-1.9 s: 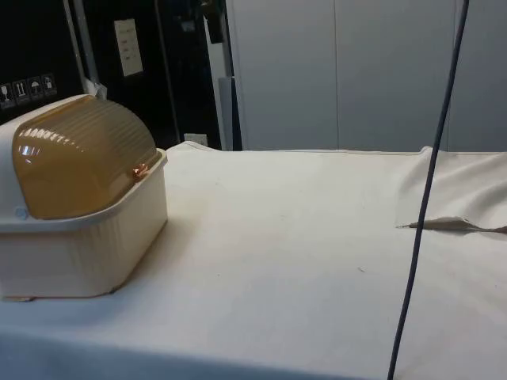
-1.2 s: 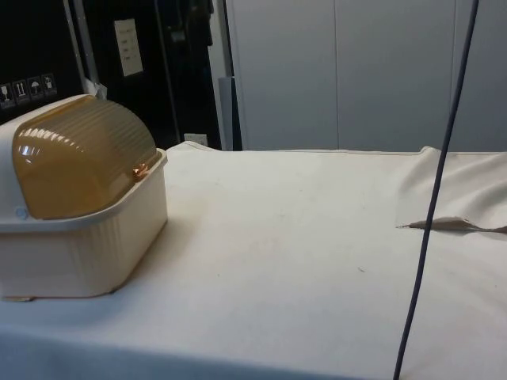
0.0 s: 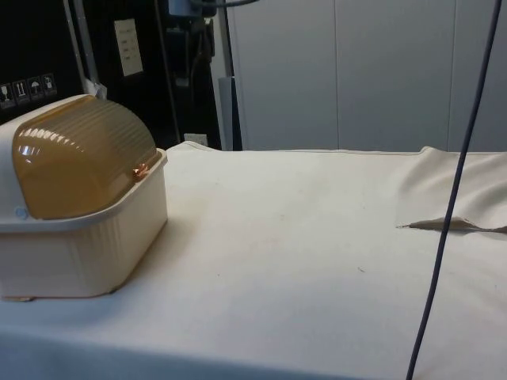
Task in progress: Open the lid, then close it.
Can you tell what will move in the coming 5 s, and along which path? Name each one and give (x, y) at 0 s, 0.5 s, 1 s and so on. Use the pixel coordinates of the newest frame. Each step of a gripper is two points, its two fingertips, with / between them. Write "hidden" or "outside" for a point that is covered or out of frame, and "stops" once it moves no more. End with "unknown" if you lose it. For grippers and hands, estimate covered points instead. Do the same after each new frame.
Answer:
amber translucent lid: (83, 158) (83, 158) (83, 158) (83, 158) (83, 158) (83, 158) (83, 158) (83, 158) (83, 158) (74, 154) (67, 150)
black robot gripper: (182, 85)/(206, 62) (187, 118)/(206, 95) (180, 158)/(196, 137) (163, 174)/(181, 154) (152, 179)/(170, 159) (152, 180)/(162, 171) (153, 180)/(160, 175) (153, 179)/(157, 175) (147, 177)/(152, 173) (139, 165)/(144, 161) (131, 150)/(135, 146)

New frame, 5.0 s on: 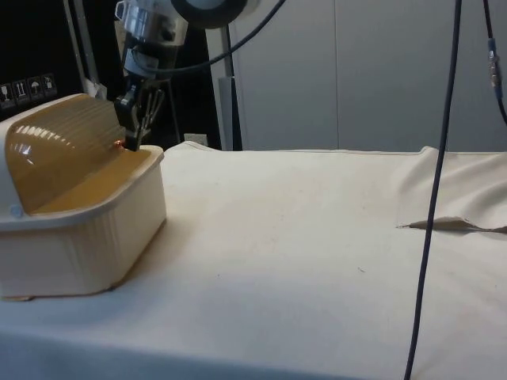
amber translucent lid: (67, 150) (61, 148) (52, 147) (44, 147) (40, 149) stops
black robot gripper: (131, 150)/(135, 146) (114, 133)/(118, 129) (95, 120)/(99, 116) (76, 107)/(81, 103) (63, 83)/(69, 81) (54, 51)/(60, 49) (48, 36)/(55, 34) (41, 32)/(61, 28) (29, 28)/(65, 25) (13, 31)/(54, 28) (12, 54)/(51, 47)

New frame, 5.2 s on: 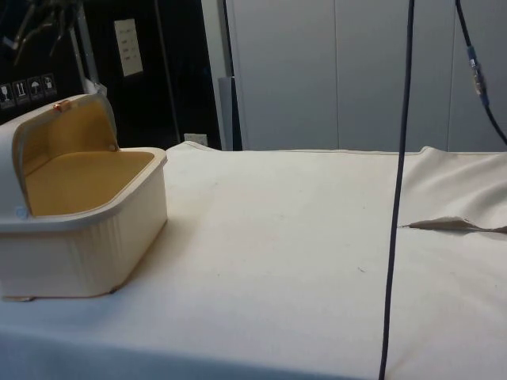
amber translucent lid: (40, 149) (40, 149) (40, 149) (40, 149) (40, 149) (40, 149) (40, 149) (40, 149) (43, 148) (50, 146) (58, 147)
black robot gripper: (12, 63)/(50, 55) (24, 87)/(45, 82) (32, 93)/(38, 90) (34, 103)/(41, 100) (36, 103)/(42, 100) (41, 103)/(47, 100) (46, 103)/(52, 100) (48, 106)/(54, 102) (51, 108)/(57, 105) (61, 111)/(67, 108) (75, 116)/(81, 112)

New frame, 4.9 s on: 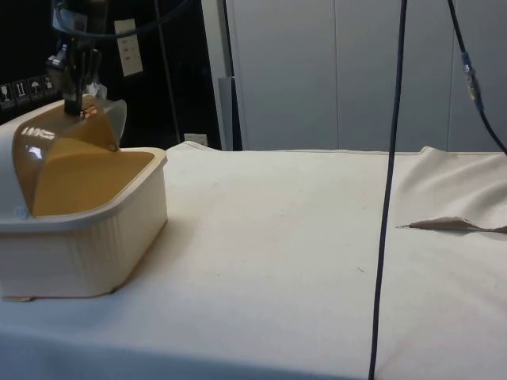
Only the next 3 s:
amber translucent lid: (55, 146) (69, 152) (82, 157) stops
black robot gripper: (71, 114)/(78, 111) (88, 122)/(94, 118) (105, 129)/(111, 126) (125, 130)/(132, 127) (144, 128)/(150, 124) (159, 120)/(166, 117) (162, 119)/(176, 112)

